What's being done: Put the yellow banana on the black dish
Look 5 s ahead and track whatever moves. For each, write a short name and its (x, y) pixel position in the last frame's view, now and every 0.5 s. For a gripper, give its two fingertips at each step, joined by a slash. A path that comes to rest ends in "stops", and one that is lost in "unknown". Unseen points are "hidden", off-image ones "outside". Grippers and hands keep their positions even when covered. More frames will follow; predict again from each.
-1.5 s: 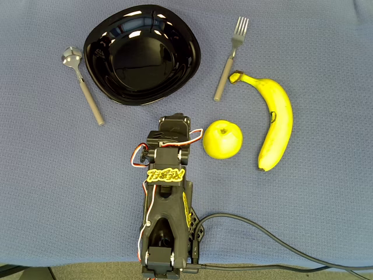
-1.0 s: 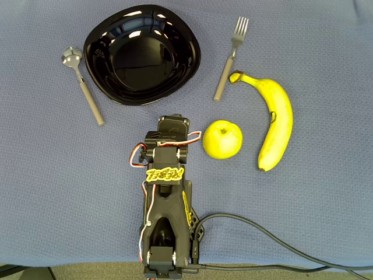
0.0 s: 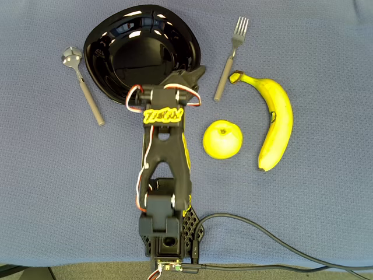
yellow banana: (276, 115) (276, 115) (276, 115) (276, 115) (276, 115) (276, 115) (276, 115) (276, 115) (276, 115) (274, 115) (268, 116)
black robot gripper: (204, 68)/(184, 80) (245, 83)/(217, 84) (286, 98)/(249, 88) (307, 121)/(268, 105) (314, 127)/(272, 109) (318, 122)/(275, 107) (316, 121)/(274, 108) (307, 117)/(265, 105) (300, 120)/(261, 108) (293, 124)/(258, 110) (286, 125)/(257, 112)

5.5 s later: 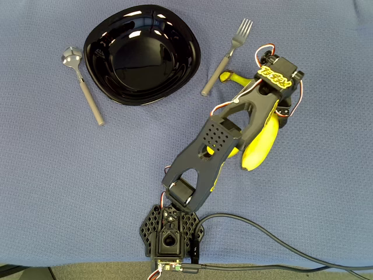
yellow banana: (262, 117) (263, 117) (263, 117) (262, 117) (258, 117) (256, 118) (262, 108) (276, 101) (245, 52) (203, 26) (169, 22)
black robot gripper: (280, 127)/(256, 113) (283, 123)/(256, 110) (285, 122)/(256, 108) (280, 125)/(254, 111) (275, 127)/(253, 114) (273, 127)/(252, 114) (280, 117)/(258, 105) (293, 107)/(270, 97) (261, 36)/(240, 50) (215, 8)/(202, 28) (175, 4)/(169, 24)

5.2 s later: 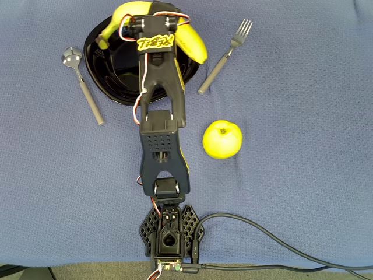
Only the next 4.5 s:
yellow banana: (155, 21) (134, 24) (141, 40) (136, 41) (143, 44) (149, 47) stops
black robot gripper: (159, 2)/(156, 22) (137, 5)/(137, 25) (146, 19)/(142, 41) (143, 20)/(138, 42) (149, 22)/(144, 46) (156, 23)/(150, 50) (154, 26)/(152, 51) (153, 29)/(153, 52) (167, 76)/(166, 86) (180, 113)/(178, 119)

